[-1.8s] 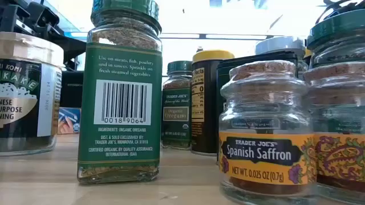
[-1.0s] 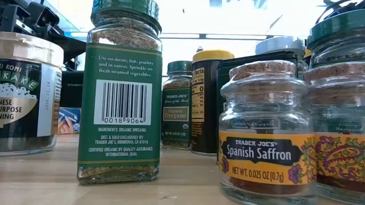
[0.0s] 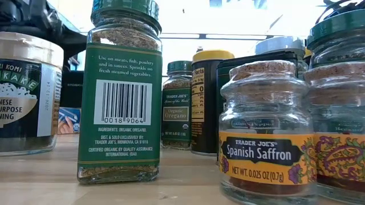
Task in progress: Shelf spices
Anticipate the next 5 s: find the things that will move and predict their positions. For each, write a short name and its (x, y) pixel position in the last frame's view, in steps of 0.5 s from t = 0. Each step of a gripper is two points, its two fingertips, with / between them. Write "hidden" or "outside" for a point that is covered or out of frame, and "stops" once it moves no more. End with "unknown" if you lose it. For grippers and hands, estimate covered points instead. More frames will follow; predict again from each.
robot's left gripper: (99, 42)/(99, 42) (120, 7)/(120, 7) (171, 18)/(173, 12) (180, 83)/(176, 77) (178, 106)/(175, 106) (188, 106)/(186, 106) (220, 45)/(222, 39) (224, 49)/(227, 49) (218, 90)/(221, 91) (218, 98)/(221, 101) (218, 95)/(220, 100)

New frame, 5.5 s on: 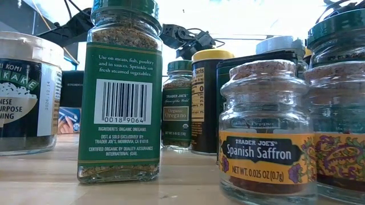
robot's left gripper: (217, 95)/(219, 100) (215, 92)/(217, 98) (234, 55)/(235, 58) (249, 61)/(245, 55) (318, 39)/(324, 26) (328, 39)/(340, 20) outside (241, 15)/(247, 7) (197, 23)/(202, 21) (173, 32)/(179, 31) (174, 34)/(179, 33)
robot's right gripper: (294, 45)/(282, 53) (294, 45)/(282, 53) (294, 45)/(282, 53) (294, 45)/(282, 53) (294, 46)/(282, 54) (294, 46)/(282, 54) (294, 42)/(282, 49) outside (331, 6)/(312, 42) outside (347, 38)/(331, 61)

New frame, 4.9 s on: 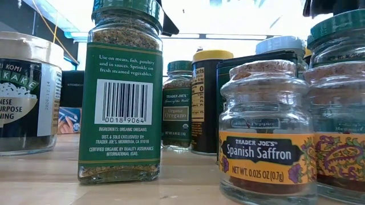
robot's right gripper: outside/(345, 63) (349, 58)/(335, 74) (334, 81)/(321, 86) (349, 102)/(333, 103) (334, 99)/(321, 98) (239, 72)/(237, 71) (219, 99)/(218, 98) (216, 96)/(215, 91) (223, 75)/(222, 74) (221, 103)/(222, 102) (217, 108)/(218, 107)

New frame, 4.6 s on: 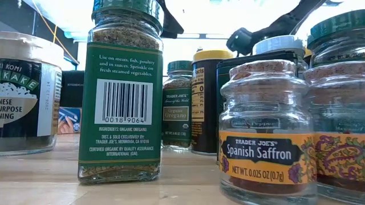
small green-lidded oregano jar: (179, 105) (179, 105) (179, 105) (179, 105) (179, 105) (179, 105) (179, 105) (185, 106) (191, 106) stops
red-topped spice tin: hidden hidden hidden hidden hidden hidden hidden (158, 62) (188, 57) hidden hidden
robot's left gripper: (179, 36)/(184, 33) (179, 36)/(184, 32) (179, 34)/(184, 30) (180, 8)/outside (145, 36)/(136, 13) (144, 91)/(133, 83) (139, 98)/(130, 93) (146, 76)/(140, 66) (187, 35)/(189, 28) (221, 69)/(223, 70) (217, 91)/(218, 93)
robot's right gripper: (220, 106)/(220, 105) (216, 107)/(217, 106) (219, 95)/(220, 95) (227, 48)/(228, 50) (235, 41)/(236, 44) (235, 41)/(236, 44) (236, 42)/(236, 45) (244, 20)/(244, 25) (261, 7)/(261, 12) (263, 16)/(264, 20) (265, 24)/(266, 28)

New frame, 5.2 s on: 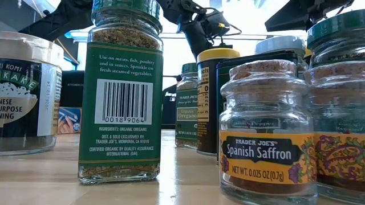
robot's left gripper: (218, 91)/(220, 94) (224, 84)/(224, 90) (206, 87)/(205, 89) (204, 96)/(204, 96) (209, 97)/(209, 97) (207, 75)/(207, 75) (190, 22)/(190, 22) (165, 17)/(165, 17) (156, 51)/(156, 51) (150, 68)/(150, 68) (150, 68)/(150, 68)
robot's right gripper: (265, 24)/(266, 28) (265, 24)/(266, 28) (266, 25)/(267, 29) (266, 26)/(267, 29) (266, 26)/(267, 30) (256, 56)/(258, 57) (242, 94)/(244, 94) (232, 111)/(232, 111) (228, 107)/(228, 107) (214, 99)/(214, 99) (205, 103)/(205, 103)

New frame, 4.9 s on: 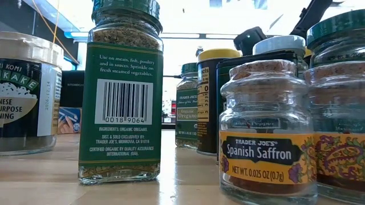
robot's left gripper: (150, 68)/(150, 68) (150, 68)/(150, 68) (150, 67)/(150, 67) (151, 67)/(151, 67) (154, 65)/(154, 65) (154, 65)/(154, 65) (154, 64)/(154, 64) (160, 56)/(160, 56) (161, 53)/(161, 53) (157, 66)/(157, 66) (159, 64)/(159, 64)
robot's right gripper: (205, 102)/(206, 102) (202, 98)/(202, 98) (204, 98)/(204, 98) (216, 82)/(216, 82) (230, 104)/(230, 104) (227, 105)/(227, 105) (235, 86)/(235, 86) (258, 49)/(258, 49) (300, 43)/(279, 56) (271, 73)/(267, 77) (277, 96)/(275, 95)

